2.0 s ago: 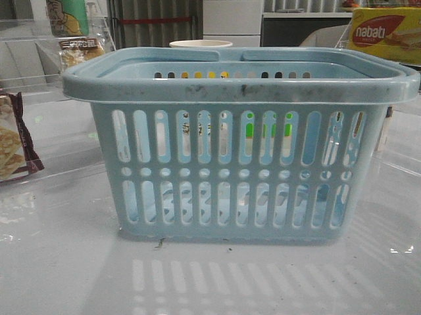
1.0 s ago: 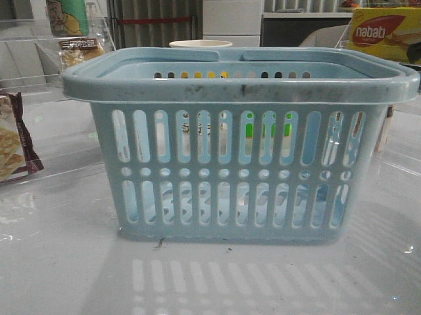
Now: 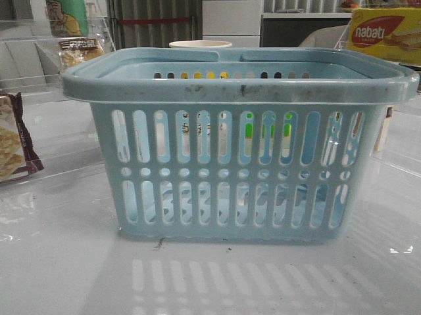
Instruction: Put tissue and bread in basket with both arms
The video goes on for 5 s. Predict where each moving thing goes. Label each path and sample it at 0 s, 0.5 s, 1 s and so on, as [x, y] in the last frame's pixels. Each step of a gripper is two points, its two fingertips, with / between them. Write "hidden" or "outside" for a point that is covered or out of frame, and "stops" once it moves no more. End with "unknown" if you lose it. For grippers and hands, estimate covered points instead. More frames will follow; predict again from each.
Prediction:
black tissue pack: hidden [280, 4] [249, 87] [282, 170] [297, 207] stops
left gripper: outside outside outside outside outside outside outside outside [54, 74]/[9, 70] [75, 56]/[26, 56] [78, 56]/[48, 60]
right gripper: outside outside [236, 79]/[266, 78] [256, 42]/[302, 36] outside outside outside outside outside outside outside

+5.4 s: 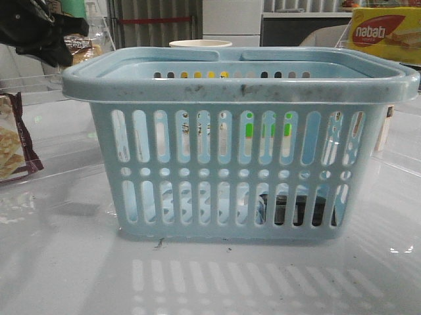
bread in clear wrapper: [80, 55] hidden hidden [202, 37] [203, 72] [185, 162] [187, 165] stops
left gripper: [80, 56]/[68, 64] outside outside [189, 14]/[178, 23] [197, 37]/[182, 44] [200, 43]/[165, 38] outside outside outside outside outside

